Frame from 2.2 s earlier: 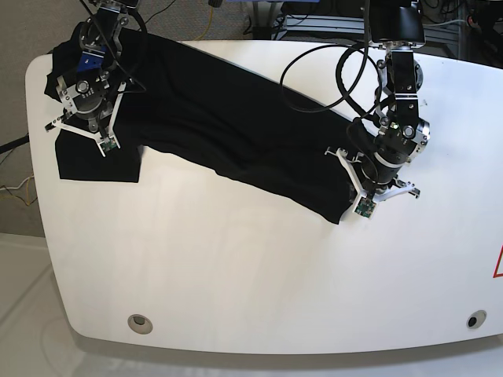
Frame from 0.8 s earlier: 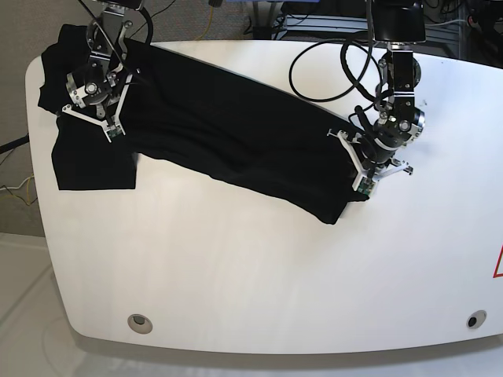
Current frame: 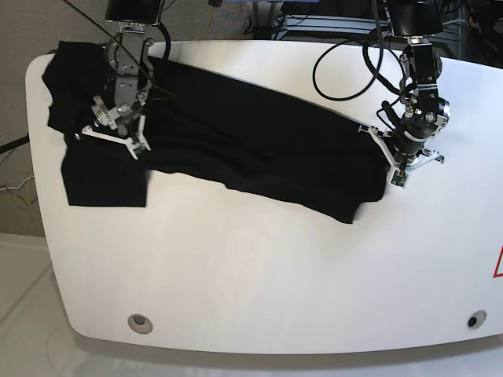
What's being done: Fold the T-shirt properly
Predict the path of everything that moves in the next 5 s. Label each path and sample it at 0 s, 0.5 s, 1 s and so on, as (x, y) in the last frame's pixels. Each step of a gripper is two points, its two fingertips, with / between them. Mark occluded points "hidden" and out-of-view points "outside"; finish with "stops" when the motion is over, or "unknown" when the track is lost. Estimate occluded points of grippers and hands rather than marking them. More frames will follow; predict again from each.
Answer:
black T-shirt: (215, 134) (237, 145) (251, 152) (256, 153) (256, 153) (256, 152) (251, 152) (245, 154) (244, 155) (249, 157) (254, 158)
robot's left gripper: (387, 170)/(387, 170) (394, 165)/(393, 165) (409, 161)/(408, 160) (426, 157)/(425, 157) (434, 159)/(433, 159) (442, 151)/(441, 151) (442, 151)/(441, 151) (442, 151)/(441, 151) (442, 151)/(441, 150) (453, 167)/(452, 167) (450, 211)/(450, 211)
robot's right gripper: (126, 110)/(125, 110) (155, 122)/(155, 122) (174, 134)/(174, 135) (169, 138)/(168, 138) (170, 134)/(170, 134) (169, 130)/(168, 131) (160, 133)/(160, 133) (145, 137)/(144, 138) (150, 141)/(149, 141) (158, 141)/(158, 142) (164, 142)/(164, 142)

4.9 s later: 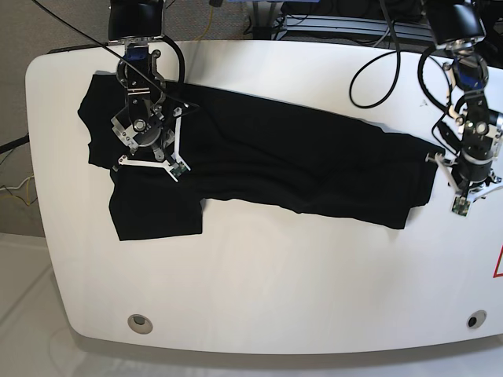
black T-shirt: (254, 158) (255, 158) (259, 157) (262, 156) (269, 158) (276, 160) (281, 161) stops
robot's left gripper: (464, 204)/(463, 203) (399, 193)/(399, 193) (389, 179)/(388, 179) (412, 171)/(411, 171) (415, 163)/(414, 162) (420, 157)/(419, 157) (429, 155)/(428, 154) (442, 176)/(441, 176) (439, 218)/(438, 218) (462, 223)/(461, 223) (472, 218)/(471, 218)
robot's right gripper: (164, 142)/(163, 142) (165, 142)/(165, 143) (166, 141)/(165, 141) (167, 142)/(167, 142) (179, 149)/(178, 149) (187, 153)/(187, 154) (173, 161)/(172, 162) (169, 179)/(169, 180) (163, 201)/(162, 201) (156, 219)/(155, 219) (162, 237)/(146, 238)

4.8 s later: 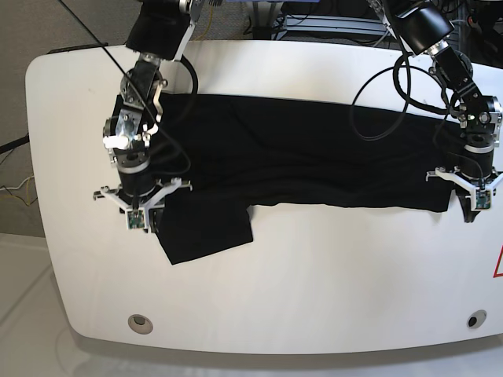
black T-shirt: (284, 163) (284, 163) (284, 163) (284, 163) (284, 164) (284, 164) (284, 162) (284, 160) (282, 157) (281, 154) (280, 149)
robot's left gripper: (470, 221)/(469, 221) (470, 215)/(469, 215) (468, 205)/(467, 205) (467, 201)/(466, 201) (467, 202)/(466, 202) (467, 202)/(466, 202) (467, 203)/(466, 203) (466, 204)/(465, 204) (457, 208)/(456, 207) (457, 206)/(456, 206) (453, 201)/(452, 201)
robot's right gripper: (155, 229)/(150, 229) (163, 241)/(137, 243) (163, 242)/(140, 246) (174, 240)/(151, 245) (180, 240)/(158, 243) (189, 239)/(168, 242) (189, 232)/(184, 234) (174, 216)/(172, 217) (159, 219)/(158, 219) (143, 208)/(142, 208) (130, 177)/(128, 177)

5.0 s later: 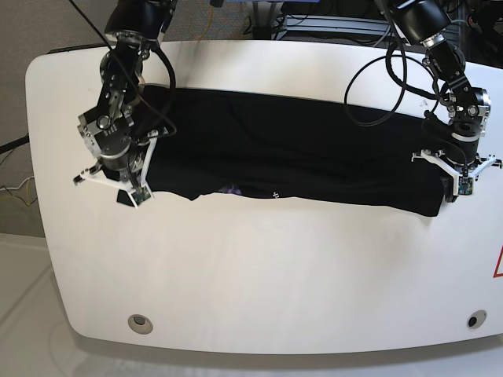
black T-shirt: (280, 149) (276, 144) (271, 139) (266, 137) (260, 135) stops
robot's right gripper: (130, 177)/(128, 177) (134, 145)/(133, 146) (123, 130)/(121, 131) (112, 127)/(110, 128) (127, 118)/(126, 119) (132, 111)/(131, 112) (133, 111)/(131, 112) (141, 108)/(122, 120) (138, 133)/(119, 145) (158, 133)/(138, 145) (177, 130)/(157, 142)

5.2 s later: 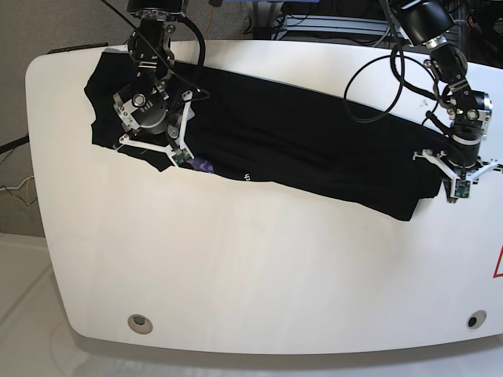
black T-shirt: (263, 134) (264, 137) (265, 140) (265, 140) stops
robot's left gripper: (452, 202)/(451, 201) (471, 200)/(471, 200) (482, 200)/(453, 196) (486, 192)/(459, 190) (483, 179)/(459, 178) (480, 178)/(456, 178) (497, 200)/(473, 202) outside/(483, 216) outside/(489, 212) (494, 196)/(477, 210) (489, 196)/(472, 210)
robot's right gripper: (177, 125)/(158, 137) (179, 123)/(178, 124) (181, 125)/(180, 126) (182, 127)/(181, 128) stops

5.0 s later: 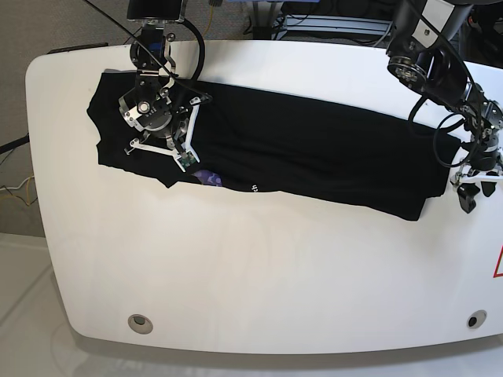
black T-shirt: (267, 144) (267, 144) (267, 144) (266, 144) (265, 143) (264, 143) (262, 142) (255, 143) (249, 143) (244, 143) (239, 144)
robot's left gripper: (489, 196)/(472, 210) (484, 198)/(466, 210) (462, 202)/(441, 209) (442, 189)/(420, 193) (438, 182)/(415, 185) (437, 181)/(416, 184) (427, 181)/(424, 181) (424, 184)/(420, 184) (393, 204)/(389, 203) (366, 209)/(362, 208) (344, 207)/(340, 205)

